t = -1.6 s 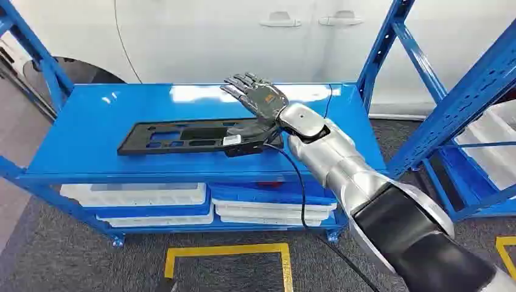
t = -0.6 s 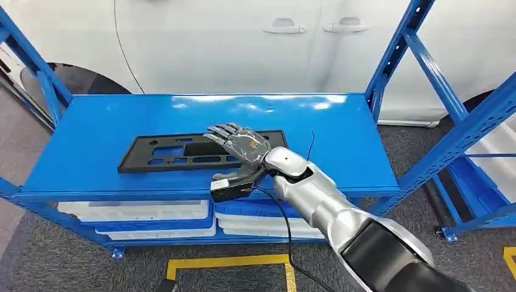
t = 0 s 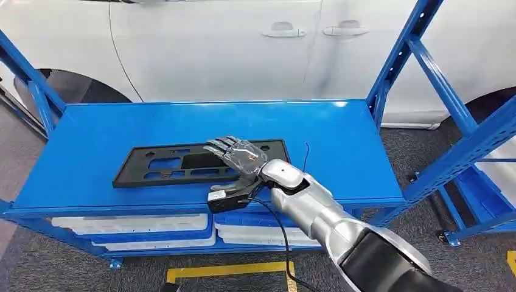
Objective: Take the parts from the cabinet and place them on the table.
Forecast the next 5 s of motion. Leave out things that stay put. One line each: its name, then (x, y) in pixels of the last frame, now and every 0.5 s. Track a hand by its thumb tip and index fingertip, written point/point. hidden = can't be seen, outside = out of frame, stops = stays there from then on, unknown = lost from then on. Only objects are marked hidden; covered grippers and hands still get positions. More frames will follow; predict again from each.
black license plate bracket: (204, 163) (205, 164) (207, 164) (206, 165) (183, 138) (210, 95) (281, 53) (313, 58) (314, 55) (312, 52) (314, 57)
right robot hand: (211, 188)/(204, 147) (222, 180)/(214, 146) (232, 172)/(225, 145) (241, 166)/(235, 150) (238, 135)/(235, 125) (248, 109)/(245, 107) (274, 97)/(268, 109) (300, 123)/(293, 136) stops

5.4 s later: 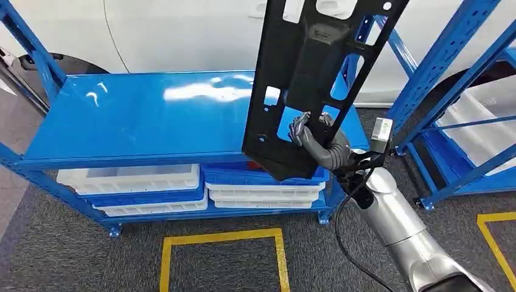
black license plate bracket: (314, 60) (316, 60) (314, 60) (318, 55) (322, 54) (329, 54) (318, 60) (320, 67) (333, 77) (345, 80) (344, 80)
right robot hand: (301, 125)/(293, 139) (303, 126)/(296, 139) (302, 126)/(294, 139) (304, 121)/(298, 135) (307, 121)/(299, 134) (312, 121)/(305, 134) (304, 128)/(296, 141) (305, 134)/(297, 146) (317, 143)/(309, 154) (325, 144)/(318, 156) (325, 144)/(317, 156)

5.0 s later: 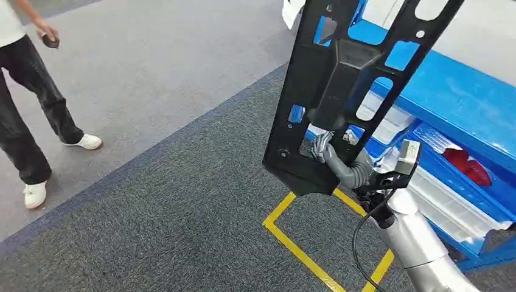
black license plate bracket: (344, 80) (343, 77) (343, 77) (347, 75) (351, 76) (359, 76) (366, 77) (363, 68) (343, 63) (334, 53) (348, 51)
right robot hand: (325, 144)/(317, 156) (326, 141)/(317, 153) (326, 141)/(317, 153) (328, 141)/(318, 153) (331, 140)/(321, 152) (338, 141)/(328, 153) (345, 141)/(335, 154) (341, 133)/(331, 146) (323, 131)/(314, 144) (317, 122)/(307, 135) (329, 119)/(319, 132)
human hand: (41, 37)/(54, 41) (100, 24)/(110, 28) (159, 11)/(167, 16) (210, 5)/(217, 10) (264, 5)/(270, 11) (314, 7)/(319, 13) (367, 18)/(371, 24) (417, 27)/(421, 35) (470, 45)/(474, 55) outside outside

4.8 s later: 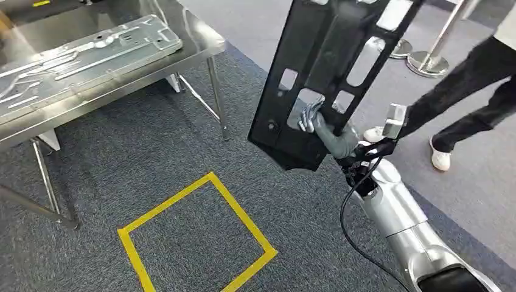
black license plate bracket: (331, 47) (374, 58) (381, 62) (380, 64) (379, 64) (384, 64) (392, 63) (396, 69) (402, 69) stops
right robot hand: (315, 115)/(306, 128) (351, 125)/(340, 138) (356, 128)/(344, 141) (353, 128)/(341, 141) (352, 127)/(340, 140) (356, 128)/(345, 141) (362, 127)/(351, 140) (365, 132)/(354, 145) (371, 133)/(360, 145) stops

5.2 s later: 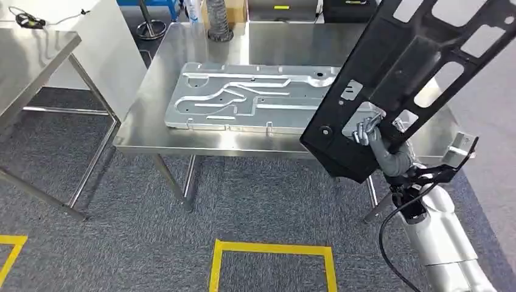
black license plate bracket: (404, 67) (402, 66) (400, 64) (399, 62) (390, 56) (343, 41) (297, 82) (299, 114) (295, 130) (298, 127) (295, 109)
right robot hand: (372, 130)/(360, 143) (370, 128)/(358, 141) (368, 127)/(357, 139) (367, 124)/(356, 136) (366, 113)/(356, 123) (359, 77)/(352, 75) (343, 89)/(333, 73) (344, 105)/(336, 75) (356, 91)/(351, 58) (374, 73)/(372, 42) (371, 73)/(368, 41)

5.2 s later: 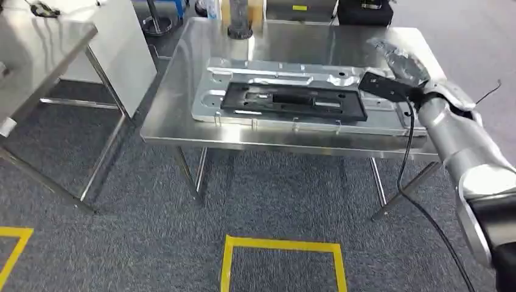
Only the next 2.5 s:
black license plate bracket: (293, 102) (287, 84) (280, 67) (274, 54) (269, 40) (264, 30)
right robot hand: (369, 73)/(367, 41) (372, 73)/(370, 42) (376, 73)/(374, 43) (381, 97)/(381, 70) (386, 120)/(387, 96) (390, 140)/(393, 118)

